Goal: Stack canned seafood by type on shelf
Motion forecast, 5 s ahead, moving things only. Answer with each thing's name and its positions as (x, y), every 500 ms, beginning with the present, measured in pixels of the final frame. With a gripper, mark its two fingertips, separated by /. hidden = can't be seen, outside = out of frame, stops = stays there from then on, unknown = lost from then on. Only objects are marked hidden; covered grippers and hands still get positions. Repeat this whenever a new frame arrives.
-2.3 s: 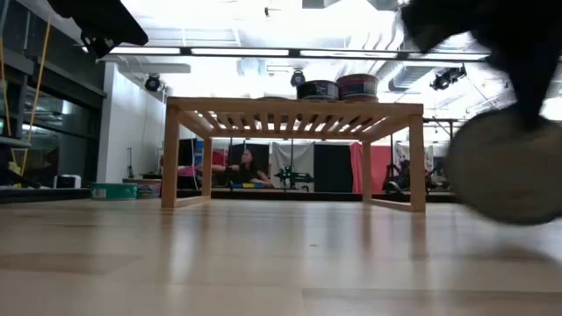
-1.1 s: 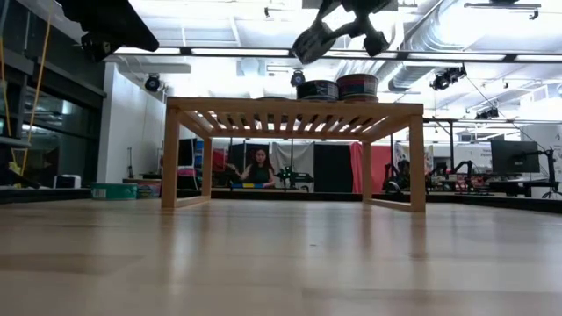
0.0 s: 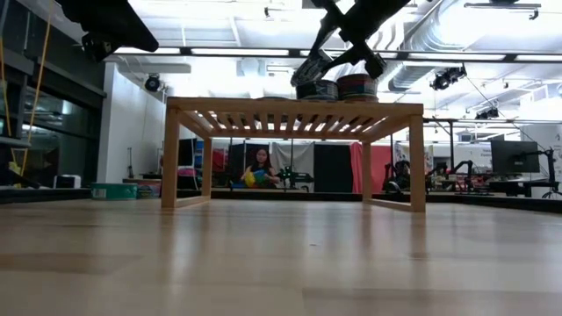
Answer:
robot's left gripper: (158, 47)/(158, 47) (158, 47)/(158, 47) (158, 47)/(158, 47) (158, 47)/(158, 47) (158, 47)/(158, 47) (158, 47)/(158, 47) (158, 47)/(158, 47) outside (257, 95)/(257, 95) (250, 113)/(250, 113) (245, 117)/(245, 117)
robot's right gripper: (311, 58)/(320, 69) (311, 59)/(320, 70) (311, 59)/(319, 70) (309, 57)/(319, 73) (303, 53)/(317, 76) (310, 46)/(327, 67) (314, 50)/(333, 69) outside/(329, 21) outside outside outside

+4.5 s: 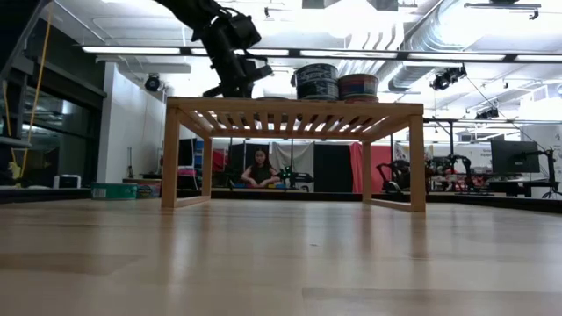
flat silver tin: hidden hidden hidden (218, 98) (219, 98) (227, 98) (231, 98) (233, 98) stops
robot's left gripper: (250, 113)/(250, 113) (245, 117)/(245, 117) (241, 110)/(241, 110) (184, 84)/(184, 84) (194, 107)/(194, 107) (202, 104)/(202, 104) (159, 122)/(159, 122) (124, 149)/(124, 149) (112, 176)/(112, 176) (109, 182)/(109, 182) (107, 185)/(107, 185)

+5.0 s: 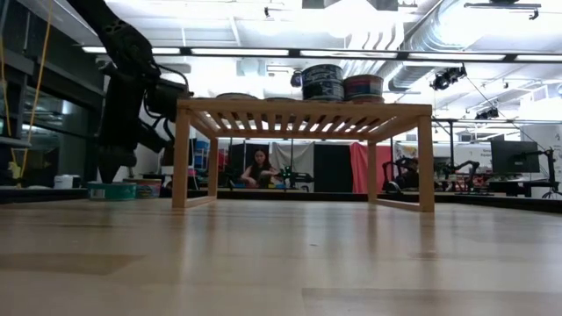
teal seafood can: (112, 191) (124, 192) (90, 194) (57, 195) (58, 195) (59, 195) (105, 199) (162, 204) (219, 209) (227, 210) (218, 206)
robot's left gripper: (107, 185)/(107, 185) (127, 184)/(127, 184) (97, 187)/(97, 187) (62, 178)/(62, 178) (70, 156)/(71, 156) (52, 180)/(52, 180) (83, 191)/(83, 191) (157, 211)/(157, 211) (229, 111)/(229, 111) (190, 171)/(190, 171) (189, 191)/(189, 191)
robot's right gripper: outside outside outside outside outside outside outside outside (436, 96)/(436, 96) (365, 182)/(365, 182) (283, 220)/(283, 220)

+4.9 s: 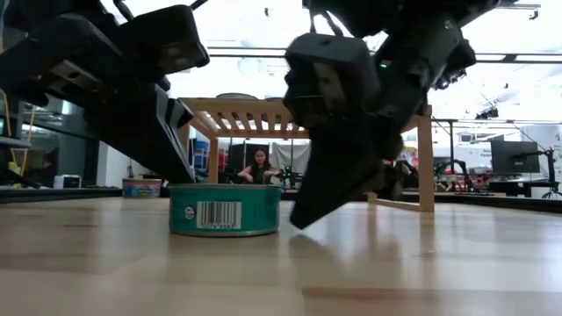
teal seafood can: (225, 210) (192, 193) (159, 175) (134, 171) (133, 170) (140, 171) (138, 171) (178, 78) (214, 62) (247, 72) (274, 80)
robot's left gripper: (190, 188)/(190, 188) (178, 198)/(178, 198) (176, 202)/(176, 202) (115, 149)/(115, 149) (10, 21)/(10, 21) outside outside outside outside outside outside
robot's right gripper: (295, 225)/(295, 225) (231, 137)/(231, 137) (203, 101)/(203, 101) (171, 17)/(171, 17) (158, 9)/(144, 44) (178, 123)/(147, 120) (165, 135)/(144, 134) (195, 100)/(183, 103) (249, 1)/outside (272, 66)/(274, 59) (274, 79)/(274, 72)

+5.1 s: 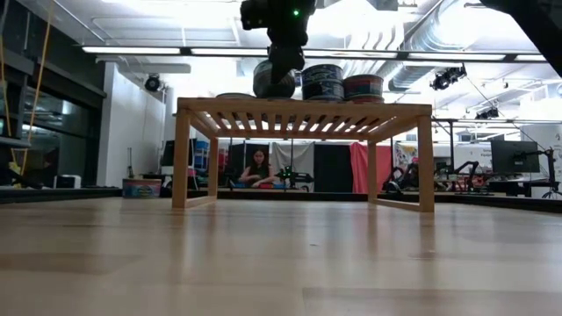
teal seafood can: (274, 80) (277, 82) (280, 92) stops
robot's left gripper: outside outside outside outside outside outside outside outside outside outside (107, 184)/(107, 184)
robot's right gripper: (274, 80)/(275, 73) (277, 84)/(279, 75) (276, 88)/(280, 71) (250, 42)/(259, 46) (390, 67)/(354, 94) outside/(464, 66) outside/(310, 30) (347, 83)/(347, 84) (358, 97)/(358, 97) (364, 77)/(364, 77) (402, 5)/(402, 5)

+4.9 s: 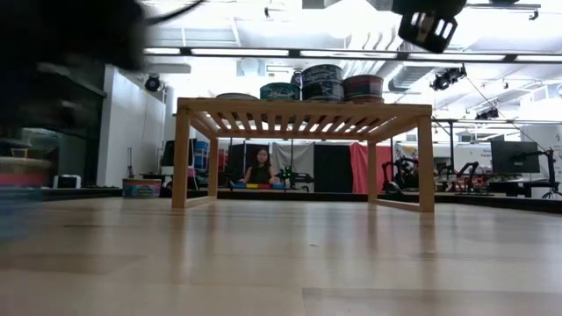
blue can with pink stripe: (4, 198) (162, 201) (225, 202) (219, 202) (199, 174) (193, 196) (187, 202) (186, 202) (190, 198) (195, 194) (197, 193)
robot's left gripper: outside (232, 112)/(232, 112) (191, 141)/(191, 141) (184, 175)/(184, 175) (183, 178)/(183, 178) (195, 173)/(195, 173) (178, 122)/(178, 122) (140, 139)/(140, 139) (134, 171)/(134, 171) (149, 164)/(149, 164) (154, 153)/(154, 153)
robot's right gripper: (396, 12)/(396, 12) outside (343, 167)/(343, 167) (275, 204)/(275, 204) (234, 141)/(234, 141) (204, 99)/(204, 99) (263, 131)/(263, 131) (280, 223)/(280, 223) (260, 222)/(260, 222) (254, 207)/(254, 207) (258, 210)/(258, 210)

